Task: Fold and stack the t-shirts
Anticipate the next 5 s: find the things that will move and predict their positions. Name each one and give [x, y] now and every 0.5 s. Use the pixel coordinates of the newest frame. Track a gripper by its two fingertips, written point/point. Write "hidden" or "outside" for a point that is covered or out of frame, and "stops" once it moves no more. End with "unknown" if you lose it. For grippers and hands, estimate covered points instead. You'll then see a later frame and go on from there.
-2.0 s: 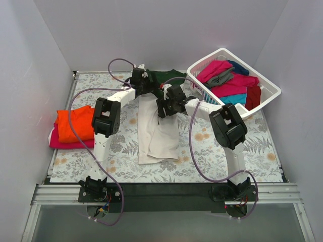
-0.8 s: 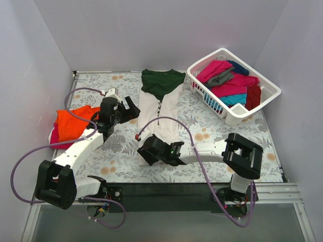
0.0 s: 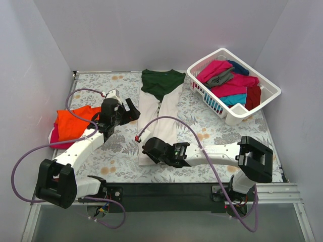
white and green t-shirt: [160, 115] [159, 115] [158, 115] [158, 115] [158, 115] [159, 116] [159, 116] [160, 117] [161, 119] [161, 124] [165, 134]
robot's left gripper: [126, 118]/[140, 113] [127, 119]/[141, 114] [127, 120]/[141, 115] [124, 130]/[138, 124] [129, 146]/[143, 142] [131, 154]/[144, 149] [136, 155]/[150, 151] [140, 162]/[154, 157] [144, 166]/[149, 164] [148, 169]/[150, 169] [151, 189]/[152, 189]
robot's right gripper: [151, 153]/[152, 152] [154, 163]/[155, 162] [146, 161]/[148, 158] [146, 161]/[159, 146] [168, 154]/[182, 146] [164, 158]/[175, 152] [168, 159]/[172, 157] [175, 162]/[179, 160] [176, 162]/[179, 160] [179, 166]/[181, 165] [185, 188]/[186, 187]

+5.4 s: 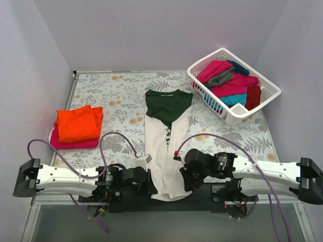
white and green t-shirt: [168, 143] [168, 131] [168, 125] [167, 122] [167, 121] [167, 121] [168, 121] [168, 121] [168, 121] [169, 122] [171, 125]
robot's left gripper: [156, 191]/[158, 191] [154, 159]/[156, 159] [151, 133]/[153, 133] [154, 122]/[156, 122] [139, 110]/[153, 105] [141, 140]/[155, 137] [138, 150]/[151, 147] [141, 149]/[150, 146] [146, 152]/[148, 151] [145, 149]/[146, 149] [138, 152]/[146, 150]
robot's right gripper: [185, 190]/[186, 189] [183, 157]/[184, 156] [180, 132]/[182, 132] [182, 121]/[183, 121] [179, 109]/[191, 104] [171, 133]/[181, 129] [183, 149]/[194, 145] [184, 150]/[192, 148] [184, 149]/[186, 148] [190, 148]/[191, 148] [192, 152]/[197, 150]

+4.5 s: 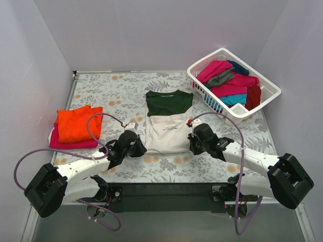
white and green t-shirt: [169, 122] [171, 125] [171, 125] [171, 125] [171, 125] [171, 125] [171, 125] [171, 125] [170, 127] [169, 139] [173, 154]
robot's left gripper: [145, 149]/[146, 149] [138, 152]/[146, 150] [145, 133]/[156, 131] [146, 122]/[155, 121] [144, 143]/[155, 141] [146, 153]/[157, 150] [149, 155]/[159, 152] [146, 158]/[154, 156] [149, 157]/[151, 157] [148, 172]/[150, 172] [151, 187]/[153, 188]
robot's right gripper: [190, 148]/[192, 148] [191, 153]/[198, 150] [186, 133]/[196, 129] [185, 125]/[195, 123] [188, 144]/[198, 141] [189, 151]/[199, 149] [188, 150]/[197, 148] [187, 150]/[195, 148] [189, 152]/[191, 151] [189, 163]/[190, 163] [192, 186]/[193, 185]

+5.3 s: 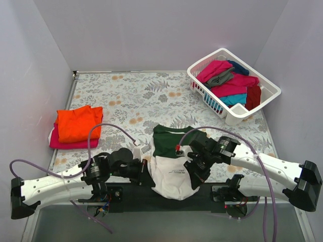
white and green t-shirt: [176, 160] [177, 152] [178, 146] [178, 142] [179, 139] [179, 135] stops
robot's left gripper: [155, 185]/[156, 186] [158, 161]/[160, 162] [158, 143]/[159, 144] [156, 131]/[158, 131] [154, 124]/[156, 124] [152, 118]/[154, 118] [139, 109]/[155, 105] [143, 135]/[156, 132] [148, 139]/[160, 134] [156, 139]/[166, 134] [167, 138]/[171, 137]
robot's right gripper: [192, 189]/[193, 188] [194, 164]/[196, 163] [197, 151]/[198, 150] [195, 137]/[196, 137] [197, 128]/[198, 127] [193, 121]/[195, 120] [192, 108]/[204, 105] [189, 139]/[198, 136] [188, 140]/[197, 138] [187, 140]/[196, 138] [186, 141]/[194, 139]

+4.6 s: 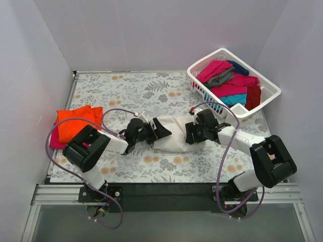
white and green t-shirt: [179, 134] [178, 134] [153, 124] [129, 114] [104, 103] [96, 105] [90, 112] [87, 116] [85, 118] [81, 118] [78, 119]
robot's left gripper: [162, 138]/[171, 134] [168, 138]/[170, 137] [147, 123]/[149, 123] [122, 113]/[125, 113] [97, 99]/[100, 99] [87, 103]/[90, 103] [76, 110]/[79, 110] [47, 121]/[67, 116] [39, 110]/[60, 99] [92, 109]/[111, 103] [110, 107]/[126, 103]
robot's right gripper: [186, 141]/[195, 138] [185, 142]/[194, 139] [180, 118]/[192, 113] [179, 110]/[189, 106] [178, 116]/[187, 110] [179, 115]/[188, 109] [178, 115]/[187, 108] [178, 116]/[187, 109] [178, 116]/[187, 110] [181, 118]/[192, 112] [189, 121]/[202, 116]

